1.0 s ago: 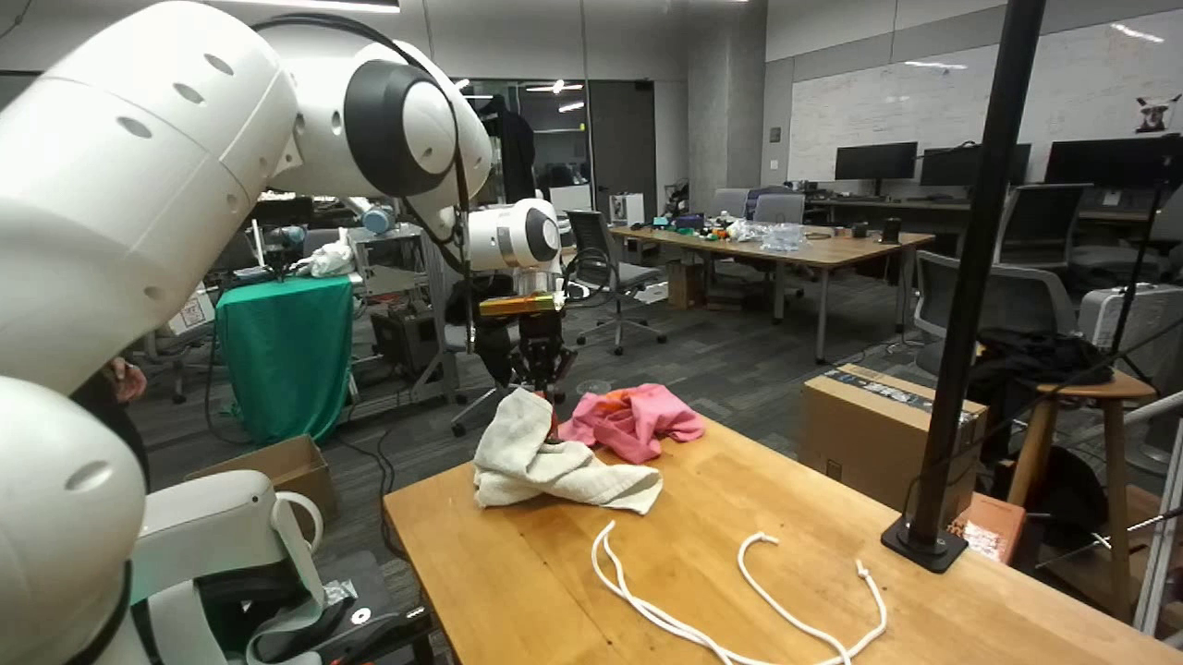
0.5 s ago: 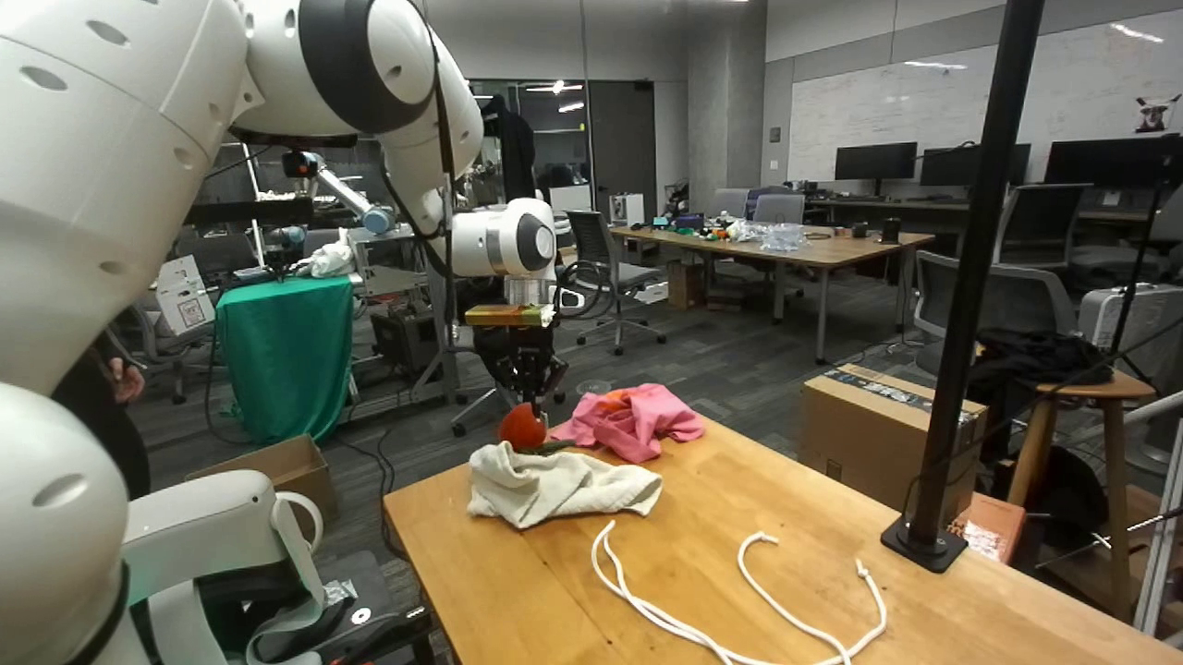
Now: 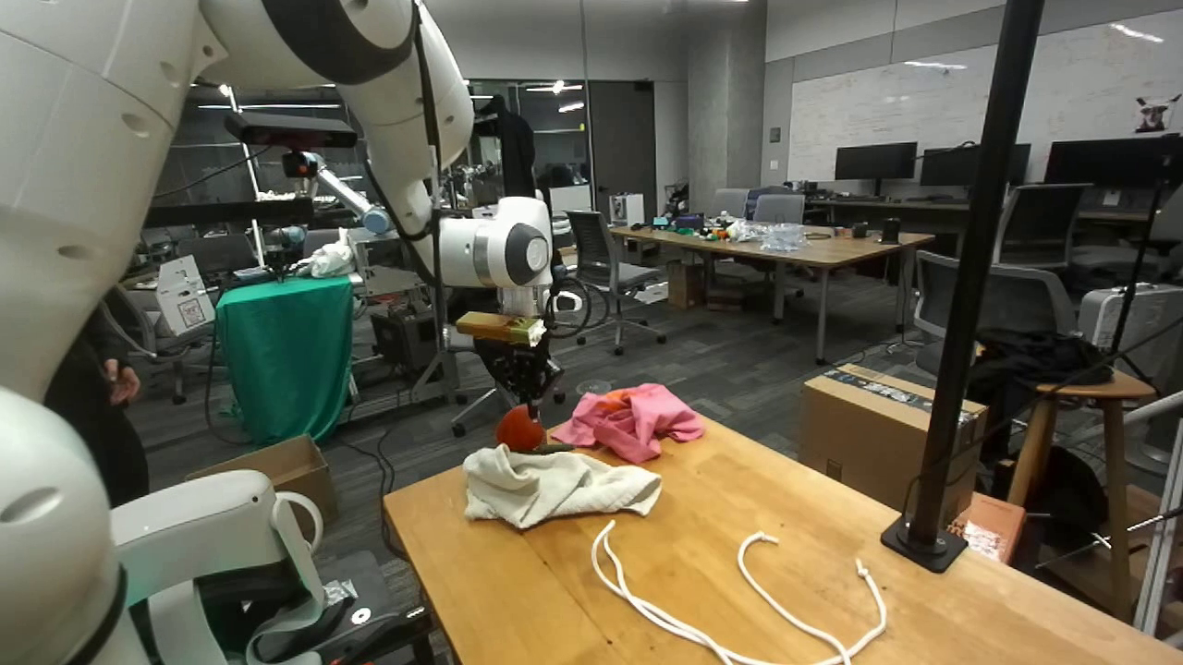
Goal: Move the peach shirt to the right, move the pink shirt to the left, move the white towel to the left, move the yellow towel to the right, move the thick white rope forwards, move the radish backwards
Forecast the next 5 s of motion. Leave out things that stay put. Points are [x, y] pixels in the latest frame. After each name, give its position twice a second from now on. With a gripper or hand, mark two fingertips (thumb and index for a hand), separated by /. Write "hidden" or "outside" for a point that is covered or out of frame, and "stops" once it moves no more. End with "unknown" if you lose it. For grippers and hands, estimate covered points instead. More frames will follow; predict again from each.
red plush radish with green leaves: [527, 432] [536, 423] [562, 412] [585, 393] [636, 401] [688, 416] [725, 441] [742, 464] [727, 461] [745, 471] [763, 475]
human hand on the right: [113, 379]/[115, 403] [110, 380]/[112, 404] [107, 381]/[109, 405] [106, 381]/[107, 405] [116, 399]/[120, 417] [126, 414]/[133, 428] [130, 414]/[136, 429] stops
human hand on the left: outside outside outside outside outside [78, 289]/[100, 310] [95, 320]/[112, 338] [101, 341]/[116, 354] [116, 352]/[132, 365] outside outside
gripper: [533, 416]/[528, 415] [542, 401]/[538, 399] [569, 386]/[566, 382] [587, 356]/[584, 352] [639, 359]/[637, 354] [687, 376]/[685, 371] [725, 402]/[724, 397] [745, 441]/[744, 435] [726, 424]/[726, 419] [747, 444]/[746, 439] [776, 445]/[775, 437]

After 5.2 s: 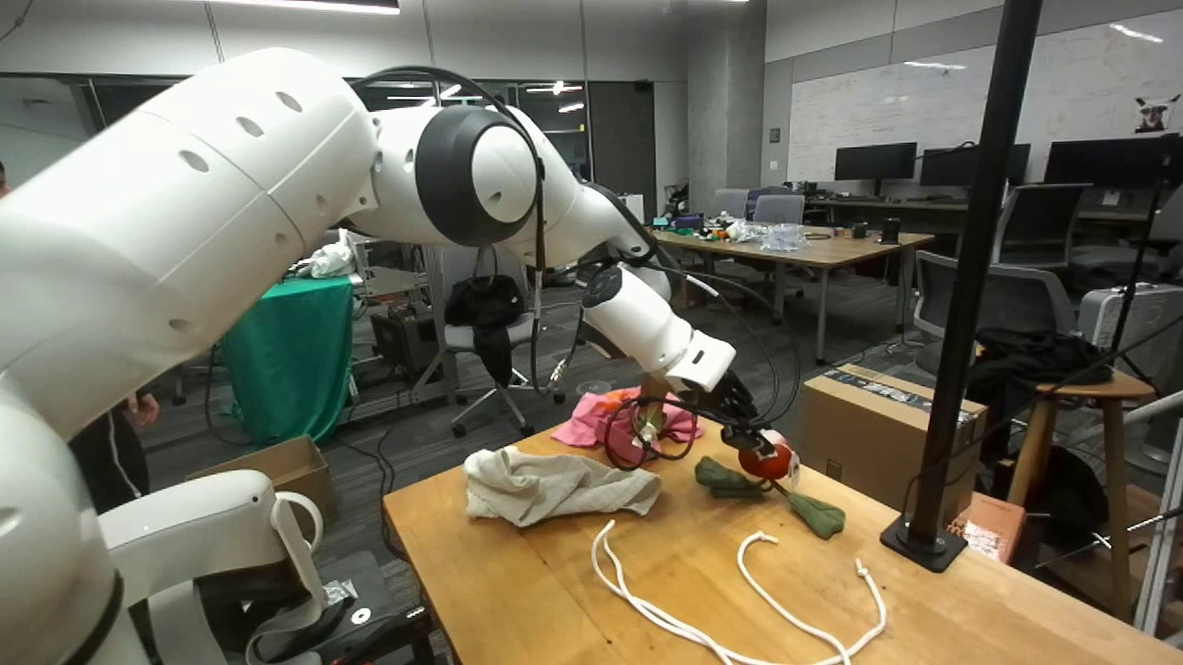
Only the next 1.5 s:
gripper: [770, 449]/[766, 431] [755, 460]/[745, 423] [722, 452]/[708, 418] [626, 442]/[608, 413]

